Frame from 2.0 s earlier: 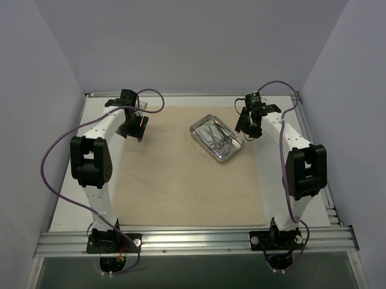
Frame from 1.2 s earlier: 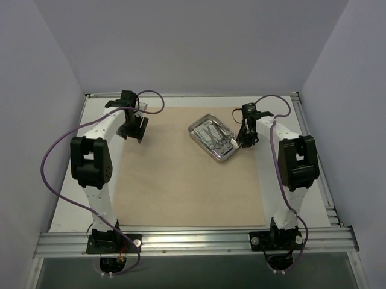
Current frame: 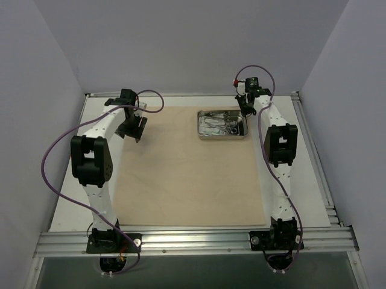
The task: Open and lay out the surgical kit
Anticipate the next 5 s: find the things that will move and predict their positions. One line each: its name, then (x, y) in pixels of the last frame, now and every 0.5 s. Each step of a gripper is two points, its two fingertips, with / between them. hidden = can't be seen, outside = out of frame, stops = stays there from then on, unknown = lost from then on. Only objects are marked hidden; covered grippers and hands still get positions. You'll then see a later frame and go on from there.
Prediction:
robot's right gripper: (243, 115)/(245, 114) (242, 110)/(250, 108) (205, 113)/(208, 111) (215, 124)/(218, 122) (217, 126)/(221, 124) (221, 128)/(224, 126) (219, 129)/(223, 127) (221, 130)/(224, 128) (222, 131)/(225, 129) (222, 130)/(224, 129) (221, 124)/(222, 122)

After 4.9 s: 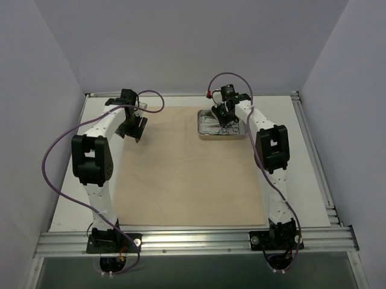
steel surgical scissors: (221, 122) (225, 112) (222, 154) (218, 170) stops
robot's left gripper: (126, 138)/(138, 142) (126, 138)/(138, 142) (126, 130)/(139, 133) (124, 130)/(137, 132) (125, 125)/(138, 127) (125, 125)/(138, 127) (121, 133)/(134, 134) (122, 140)/(135, 143) (126, 143)/(138, 147) stops
robot's right gripper: (221, 125)/(223, 124) (220, 113)/(222, 113) (221, 156)/(223, 156) (217, 175)/(220, 175) (215, 176)/(219, 176) (205, 159)/(214, 159) (222, 94)/(228, 93) (219, 110)/(223, 108) (217, 122)/(220, 120) (216, 128)/(220, 125) (215, 128)/(219, 126)

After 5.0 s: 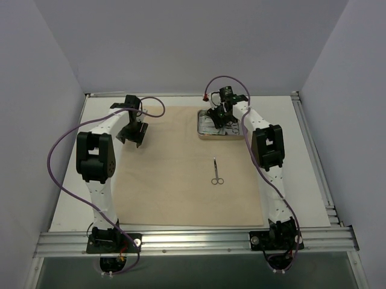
robot's right gripper: (215, 128)/(219, 125) (216, 127)/(217, 126) (217, 126)/(218, 125) (214, 117)/(215, 116) (212, 121)/(215, 119) (217, 128)/(221, 125) (221, 129)/(225, 127) (222, 130)/(225, 128) (222, 129)/(223, 128) (222, 129)/(223, 127) (221, 123)/(223, 121)

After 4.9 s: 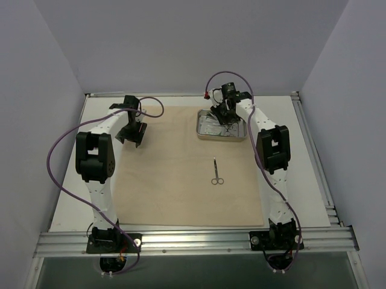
long steel needle holder: (223, 123) (227, 113) (229, 134) (229, 169) (229, 170) (229, 170) (230, 170) (232, 171) (234, 169) stops
robot's left gripper: (125, 143)/(137, 147) (125, 142)/(137, 145) (124, 138)/(136, 141) (122, 134)/(135, 137) (122, 136)/(135, 139) stops
robot's right gripper: (221, 124)/(223, 122) (221, 112)/(223, 111) (228, 125)/(230, 125) (230, 165)/(232, 165) (230, 167)/(232, 167) (227, 167)/(231, 167) (228, 167)/(230, 167) (230, 168)/(233, 168) (233, 167)/(235, 167) (235, 167)/(237, 167) (233, 165)/(238, 165)

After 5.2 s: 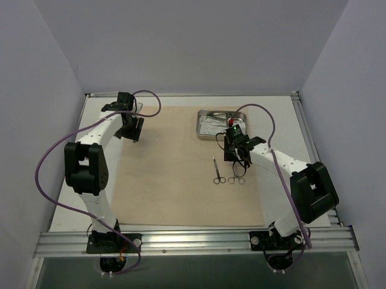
robot's left gripper: (122, 138)/(135, 141) (122, 138)/(135, 141) (122, 138)/(135, 141) (122, 138)/(135, 141) (122, 139)/(135, 142) (123, 139)/(135, 142) (126, 132)/(139, 135) (131, 127)/(143, 131) stops
robot's right gripper: (227, 158)/(233, 158) (214, 166)/(220, 166) (214, 168)/(218, 167) (215, 167)/(218, 167) (215, 167)/(218, 167) (210, 140)/(219, 139) (221, 104)/(233, 102) (221, 116)/(227, 114) (217, 121)/(223, 118) (218, 122)/(223, 120) (220, 124)/(224, 122)

